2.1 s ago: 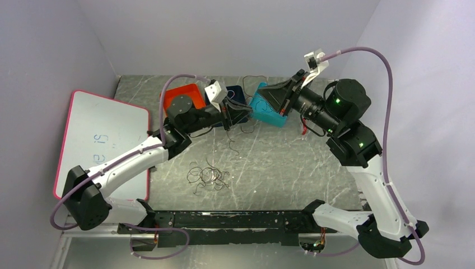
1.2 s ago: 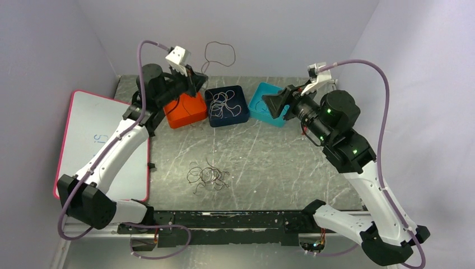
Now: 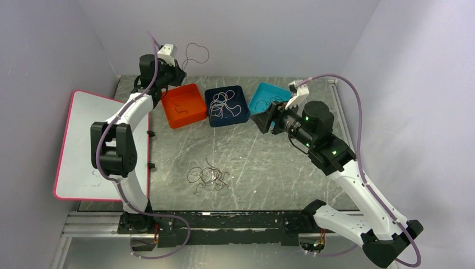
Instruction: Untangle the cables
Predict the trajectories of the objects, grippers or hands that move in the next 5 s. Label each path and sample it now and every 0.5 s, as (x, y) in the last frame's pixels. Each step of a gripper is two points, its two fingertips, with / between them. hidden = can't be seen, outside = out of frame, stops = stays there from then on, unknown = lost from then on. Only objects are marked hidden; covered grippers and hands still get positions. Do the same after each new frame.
thin brown cable: (188, 74) (186, 88) (178, 106) (177, 108) (177, 109) (177, 109) (179, 107) (181, 105) stops
robot's left gripper: (186, 74)/(186, 74) (182, 93)/(182, 93) (180, 109)/(180, 109) (177, 110)/(178, 110) (179, 104)/(183, 104) (174, 100)/(186, 100) (169, 91)/(181, 92) (182, 128)/(193, 129) (185, 143)/(196, 143) stops
robot's right gripper: (252, 116)/(264, 113) (251, 117)/(263, 114) (250, 118)/(262, 115) (248, 119)/(260, 116) (248, 119)/(260, 116) (248, 119)/(259, 116) (245, 122)/(257, 119) (225, 153)/(237, 149) (225, 174)/(236, 172) (219, 176)/(227, 174) (217, 172)/(227, 171)

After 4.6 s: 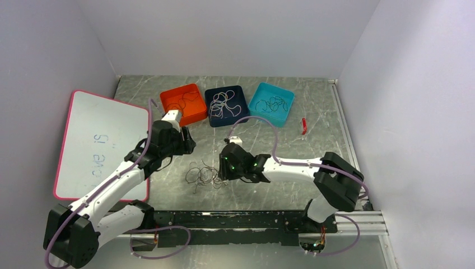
thin brown cable: (206, 175) (206, 175) (206, 175) (206, 175) (209, 170) (212, 160) (214, 150) (216, 149) (217, 148) (217, 146) (224, 133)
thin brown cable: (203, 175) (203, 175) (203, 175) (204, 175) (206, 172) (209, 166) (211, 160) (213, 159) stops
robot's left gripper: (183, 143)/(195, 143) (183, 143)/(194, 143) (182, 143)/(193, 143) (181, 143)/(192, 143) (180, 144)/(191, 144) (188, 132)/(203, 135) (203, 118)/(214, 129) (216, 116)/(223, 129) (225, 129)/(228, 136) (229, 138)/(229, 140) (229, 146)/(230, 147)
robot's right gripper: (219, 175)/(225, 174) (217, 171)/(227, 169) (216, 176)/(223, 175) (217, 171)/(223, 171) (217, 168)/(219, 167) (223, 142)/(223, 142) (223, 120)/(223, 120) (223, 122)/(223, 122) (222, 117)/(222, 117) (225, 110)/(225, 110) (239, 90)/(239, 90)

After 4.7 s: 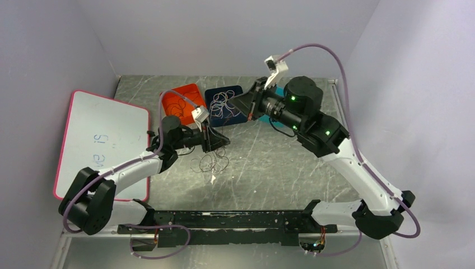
thin brown cable: (219, 141) (229, 125) (252, 109) (277, 95) (291, 84) (299, 76) (294, 76) (287, 78) (292, 73) (345, 55) (383, 65)
thin brown cable: (214, 158) (217, 158) (227, 156) (238, 152) (245, 149) (249, 146) (248, 147) (246, 149) (245, 149) (254, 145) (258, 145)
thin white cable: (209, 166) (213, 169) (217, 169) (220, 170) stops
robot's left gripper: (229, 140)/(230, 142) (230, 151)/(230, 152) (226, 160)/(227, 161) (225, 164)/(226, 165) (223, 169)/(225, 170) (221, 169)/(225, 172) (215, 154)/(222, 159) (225, 156)/(234, 166) (232, 163)/(238, 169) (230, 166)/(234, 170) (231, 168)/(231, 168)
robot's right gripper: (231, 99)/(231, 99) (244, 85)/(244, 84) (267, 73)/(267, 73) (301, 57)/(301, 57) (323, 47)/(323, 47) (328, 40)/(328, 40) (322, 41)/(322, 41) (313, 42)/(313, 42) (311, 38)/(312, 37) (411, 7)/(411, 7) outside

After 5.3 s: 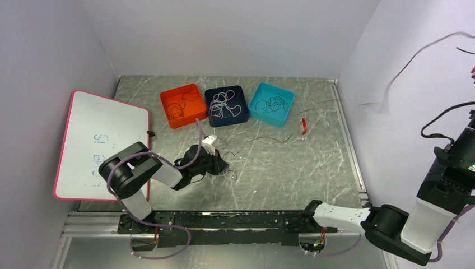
thin brown cable: (408, 71) (415, 62) (332, 75) (269, 113) (240, 135) (235, 137) (232, 139) (229, 139) (226, 138) (219, 134) (185, 107)
thin brown cable: (260, 146) (238, 150) (240, 156) stops
robot's left gripper: (228, 164)/(228, 164) (224, 160)/(226, 161) (209, 154)/(224, 160) (201, 130)/(218, 139) (208, 118)/(223, 133) (220, 120)/(231, 137) (218, 118)/(230, 135) (222, 123)/(225, 126) (223, 124)/(223, 124) (220, 120)/(220, 120) (191, 95)/(191, 95)
robot's right gripper: outside outside (335, 51)/(335, 51) (275, 85)/(275, 85) (246, 107)/(246, 107) (233, 117)/(233, 117) (230, 122)/(230, 122) (228, 124)/(228, 124) (228, 123)/(231, 120) (237, 118)/(249, 108) (246, 126)/(258, 117)

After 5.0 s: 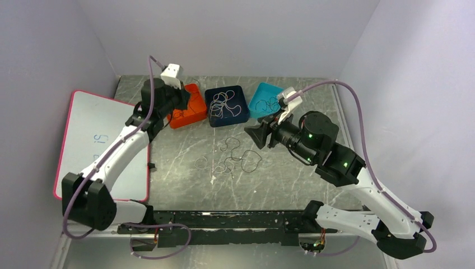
thin brown cable: (182, 105) (177, 96) (178, 98) (180, 103) (182, 106) stops
thin brown cable: (240, 157) (240, 157) (240, 157) (240, 157) (240, 157) (240, 157) (240, 157) (240, 157) (240, 157) (238, 152) (237, 143)
robot's left gripper: (190, 94)/(190, 94) (174, 85)/(174, 85) (178, 87)/(178, 87) (182, 93)/(185, 93) (174, 91)/(182, 92) (168, 104)/(180, 105) (174, 119)/(184, 120) (176, 122)/(186, 123) (178, 124)/(188, 125) (184, 121)/(193, 124) (198, 122)/(206, 127)
robot's right gripper: (246, 127)/(257, 118) (246, 132)/(257, 124) (248, 133)/(260, 126) (246, 134)/(257, 126) (243, 135)/(254, 127) (234, 147)/(245, 141) (235, 148)/(246, 143) (233, 142)/(242, 138) (235, 144)/(240, 142) (238, 129)/(238, 129) (239, 103)/(239, 103)

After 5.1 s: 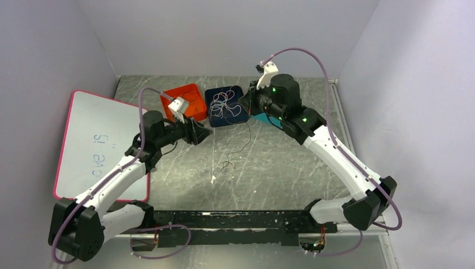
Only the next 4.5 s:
thin brown cable: (237, 140) (239, 130) (240, 119) (251, 92) (282, 57) (313, 45) (305, 57) (285, 74) (270, 88) (264, 91)
robot's left gripper: (203, 125)/(211, 130) (224, 140)/(231, 147) (233, 158)/(238, 163) (231, 164)/(235, 167) (230, 166)/(234, 169) (229, 166)/(233, 169) (227, 144)/(236, 151) (220, 130)/(231, 141) (237, 111)/(247, 125) (251, 114)/(259, 130)
robot's right gripper: (240, 100)/(240, 100) (243, 92)/(243, 92) (245, 90)/(245, 90) (261, 65)/(261, 65) (298, 40)/(299, 40) (334, 26)/(334, 26) (318, 40)/(318, 40) (301, 50)/(301, 50) (288, 59)/(288, 59) (281, 63)/(281, 63)

